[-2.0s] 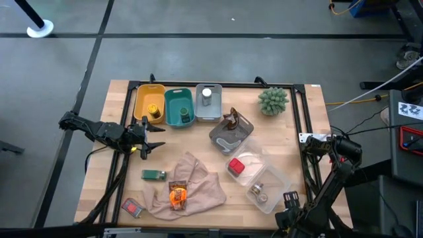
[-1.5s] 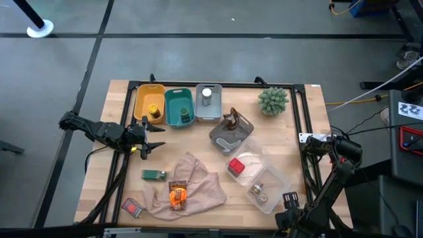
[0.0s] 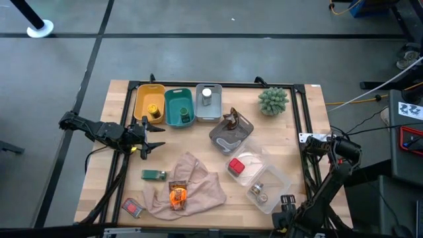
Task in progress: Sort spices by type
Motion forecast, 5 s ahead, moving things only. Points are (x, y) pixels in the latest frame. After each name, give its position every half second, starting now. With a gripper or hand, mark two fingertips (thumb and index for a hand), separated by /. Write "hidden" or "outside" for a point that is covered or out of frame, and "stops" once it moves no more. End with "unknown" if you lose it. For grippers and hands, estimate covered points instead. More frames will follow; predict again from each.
white-capped spice jar: hidden hidden hidden hidden (210, 149) (206, 124) (204, 110) (205, 106) (205, 104) (206, 102) (206, 100)
robot's left gripper: (166, 131)/(166, 143) (166, 131)/(166, 143) (166, 131)/(166, 143) (166, 131)/(166, 143) (166, 131)/(166, 143) (163, 122)/(164, 134) (169, 108)/(173, 118) (190, 95)/(195, 103) (196, 97)/(200, 104) (198, 97)/(201, 102) (200, 98)/(202, 103)
robot's right gripper: (287, 225)/(285, 215) (284, 232)/(281, 221) (264, 221)/(259, 210) (233, 186)/(228, 177) (215, 152)/(210, 143) (209, 127)/(206, 118) (207, 112)/(205, 103) (206, 110)/(204, 102) (207, 107)/(205, 98) stops

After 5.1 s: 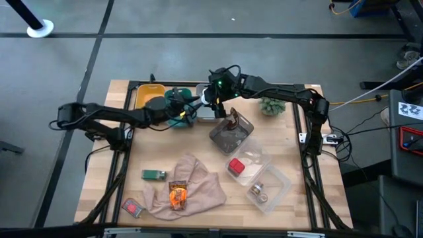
white-capped spice jar: (206, 100) (209, 97) (212, 100) (214, 104) stops
human hand: outside outside outside outside (225, 237)/(230, 230) (223, 235)/(228, 227) (225, 234)/(231, 225) (230, 235)/(236, 227) (233, 237)/(240, 230) outside outside
robot's left gripper: (201, 99)/(203, 104) (203, 99)/(205, 104) (203, 99)/(205, 105) (203, 99)/(205, 104) (202, 99)/(205, 104) (202, 99)/(205, 105) (202, 100)/(205, 105) (202, 100)/(205, 105) (198, 100)/(201, 106) (185, 129)/(185, 135) (180, 150)/(178, 160)
robot's right gripper: (204, 107)/(203, 98) (205, 103)/(205, 94) (209, 105)/(209, 96) (212, 108)/(212, 101) (212, 109)/(213, 101) (210, 109)/(211, 102) (212, 107)/(214, 98) (213, 106)/(214, 96) (220, 106)/(221, 96) (224, 101)/(225, 91) (223, 101)/(225, 91)

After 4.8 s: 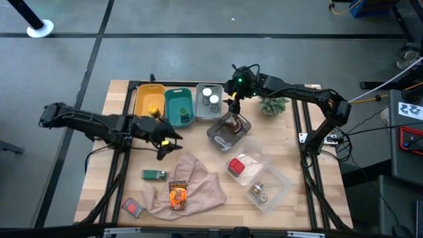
green spice bottle: (153, 175) (153, 175) (153, 175) (153, 175) (155, 174) (158, 173) (171, 162) (178, 135) (179, 105) (178, 92) (178, 89)
robot's left gripper: (183, 139)/(183, 147) (172, 164)/(170, 173) (164, 172)/(161, 181) (163, 171)/(162, 181) (164, 169)/(163, 179) (164, 170)/(164, 177) (183, 159)/(183, 166) (197, 127)/(199, 136) (195, 99)/(197, 107) (179, 81)/(185, 88) (180, 81)/(186, 86)
robot's right gripper: (224, 101)/(226, 91) (223, 101)/(225, 91) (223, 101)/(225, 91) (223, 101)/(225, 91) (223, 102)/(225, 91) (223, 103)/(225, 92) (223, 103)/(225, 93) (222, 105)/(224, 94) (214, 103)/(214, 92) (207, 112)/(207, 100) (207, 113)/(206, 102)

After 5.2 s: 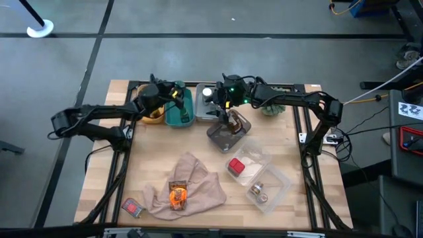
green spice bottle: (179, 90) (183, 93) (184, 95) (184, 95) (184, 97) (184, 97) (184, 97) (184, 97) (183, 98) (182, 101) (180, 104)
robot's left gripper: (180, 82)/(186, 87) (185, 86)/(191, 90) (185, 87)/(191, 91) (185, 88)/(191, 92) (184, 88)/(191, 93) (184, 87)/(191, 93) (185, 81)/(192, 89) (177, 120)/(179, 130) (167, 144)/(168, 152) (173, 159)/(172, 168) (178, 173)/(177, 182)

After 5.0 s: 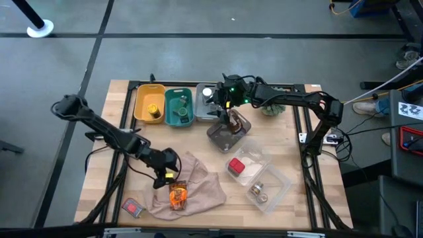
orange spice packet: (178, 196) (178, 196) (178, 197) (179, 198) (179, 199) (183, 193) (188, 187) (190, 184) stops
robot's left gripper: (178, 173)/(177, 182) (178, 180)/(176, 190) (180, 182)/(179, 192) (180, 186)/(178, 196) (180, 188)/(179, 192) (182, 189)/(182, 189) (192, 175)/(192, 175) (191, 174)/(191, 174) stops
robot's right gripper: (208, 113)/(207, 102) (208, 113)/(207, 102) (208, 113)/(207, 102) (208, 114)/(208, 103) (208, 114)/(208, 103) (209, 112)/(208, 100) (211, 111)/(211, 99) (217, 124)/(215, 113) (209, 152)/(207, 141) (200, 175)/(200, 164) (194, 178)/(196, 168)

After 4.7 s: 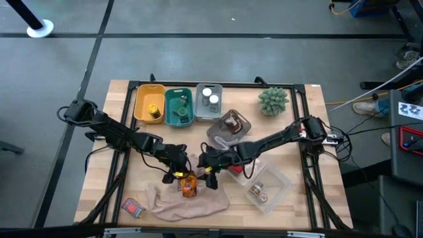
orange spice packet: (188, 184) (188, 184) (188, 184) (189, 184) (194, 181) (202, 163) (214, 138) (223, 123) (226, 123) (227, 126) (227, 128)
robot's left gripper: (188, 173)/(188, 173) (189, 173)/(189, 173) (189, 173)/(189, 173) (189, 173)/(189, 173) (193, 164)/(192, 170) (195, 154)/(194, 161) (191, 150)/(190, 157) (191, 150)/(190, 157) (191, 150)/(190, 157) (190, 151)/(189, 157) (190, 153)/(188, 160)
robot's right gripper: (197, 177)/(197, 166) (193, 178)/(195, 168) (191, 180)/(192, 170) (191, 179)/(191, 177) (194, 175)/(194, 175) (202, 162)/(202, 162) (214, 134)/(214, 134) (224, 118)/(224, 118) (228, 120)/(228, 119) (228, 121)/(229, 120) (227, 124)/(230, 118)

